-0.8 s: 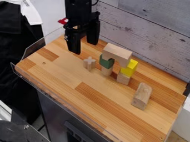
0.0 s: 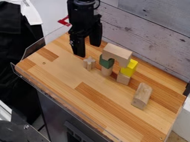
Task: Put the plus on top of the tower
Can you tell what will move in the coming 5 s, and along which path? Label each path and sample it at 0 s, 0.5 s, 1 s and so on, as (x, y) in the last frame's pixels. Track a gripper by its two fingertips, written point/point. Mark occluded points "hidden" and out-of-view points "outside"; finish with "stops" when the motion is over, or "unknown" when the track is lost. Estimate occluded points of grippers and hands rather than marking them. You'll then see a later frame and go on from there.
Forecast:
wooden plus block: (89, 63) (89, 63) (89, 63) (89, 63) (89, 63) (88, 63) (83, 43) (89, 14) (103, 19) (115, 33) (118, 38)
black robot gripper: (81, 55)/(95, 45) (83, 58)/(96, 47) (85, 60)/(97, 50) (84, 64)/(96, 54) (84, 68)/(95, 58) (84, 68)/(91, 60) (79, 48)/(86, 41) (84, 19)/(93, 12) (98, 23)/(107, 16) (110, 37)/(119, 30) (113, 42)/(122, 35)

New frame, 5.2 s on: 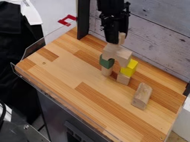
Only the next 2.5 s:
wooden plus block: (118, 39) (123, 46) (124, 50) (124, 50) (122, 50) (122, 50)
black robot gripper: (113, 43)/(122, 36) (118, 50)/(127, 43) (120, 54)/(128, 47) (119, 54)/(128, 47) (116, 54)/(128, 45) (115, 45)/(130, 36)

